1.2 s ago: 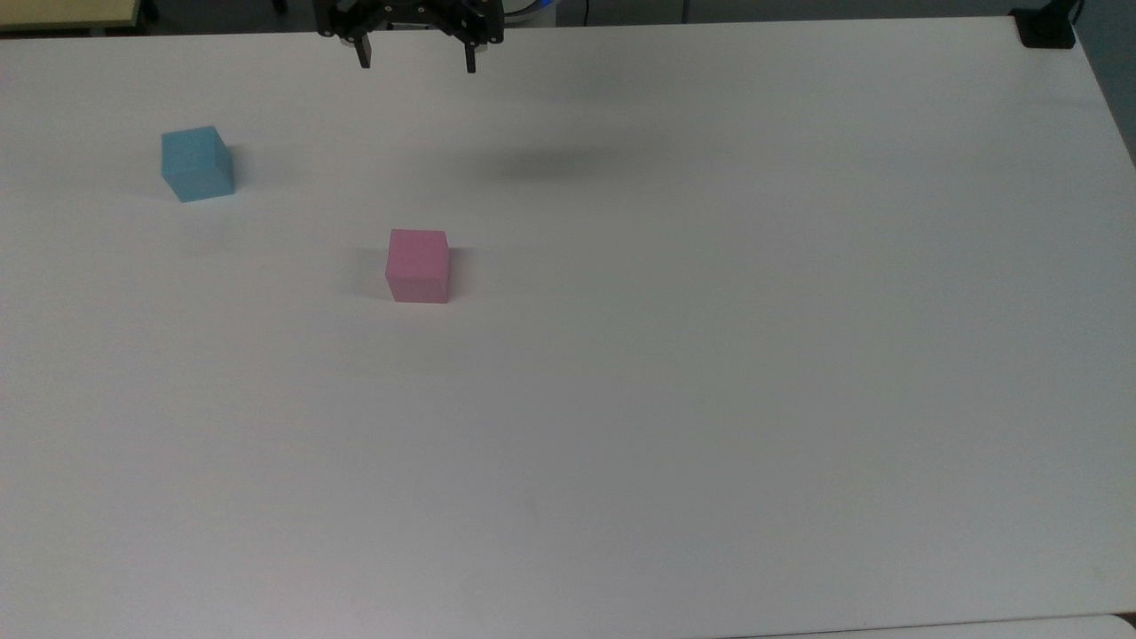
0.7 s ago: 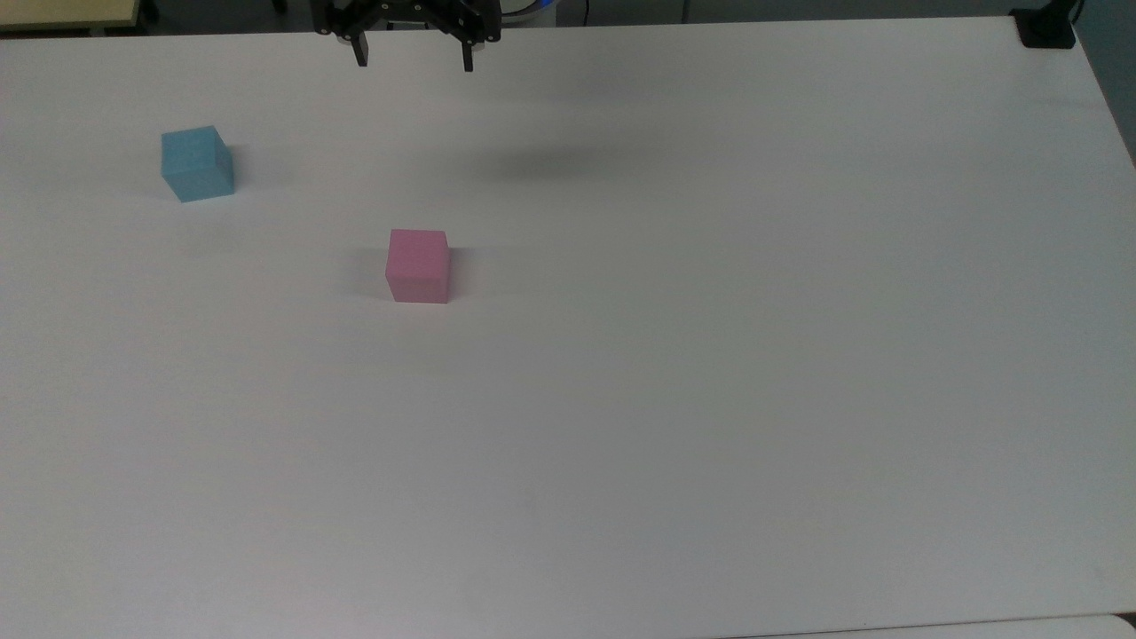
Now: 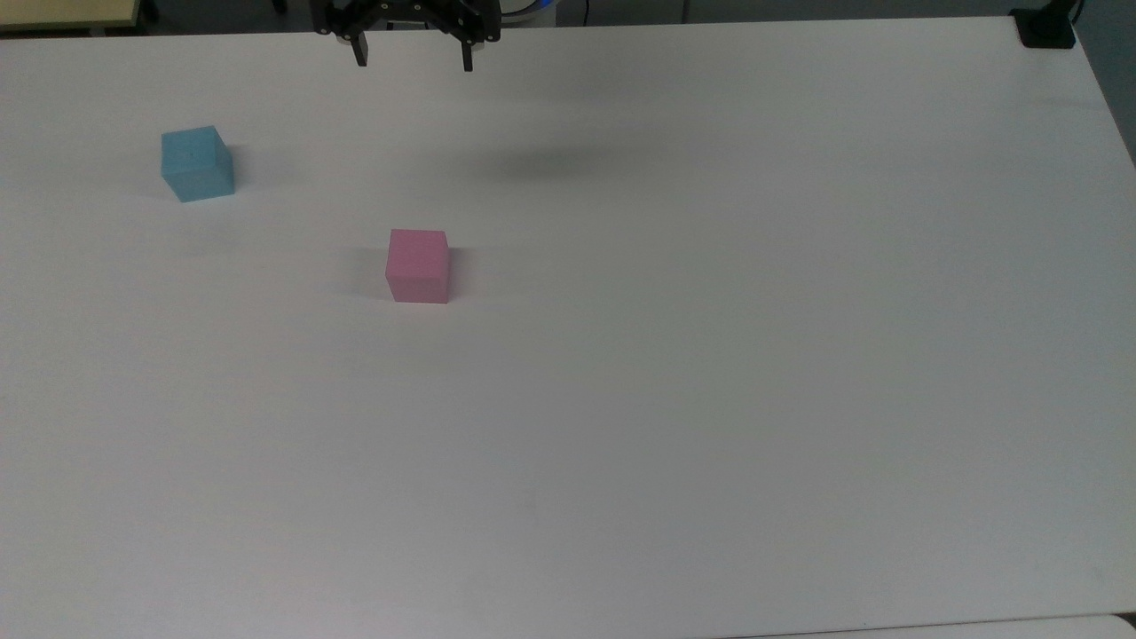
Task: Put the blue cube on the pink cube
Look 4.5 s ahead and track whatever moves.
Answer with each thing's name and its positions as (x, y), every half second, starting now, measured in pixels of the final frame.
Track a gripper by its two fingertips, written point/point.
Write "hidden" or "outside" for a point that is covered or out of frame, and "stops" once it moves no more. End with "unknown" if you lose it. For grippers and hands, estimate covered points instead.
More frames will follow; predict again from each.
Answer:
blue cube: (197, 163) (197, 163) (197, 163) (197, 163) (196, 166) (216, 173) (296, 188) (394, 214) (416, 225) (411, 228)
black robot gripper: (362, 66)/(469, 71) (300, 86)/(403, 90) (185, 120)/(281, 118) (147, 139)/(235, 132) (146, 154)/(218, 147) (180, 162)/(241, 160) (259, 170)/(325, 173) (360, 199)/(422, 203) (384, 211)/(444, 214) (363, 211)/(440, 212)

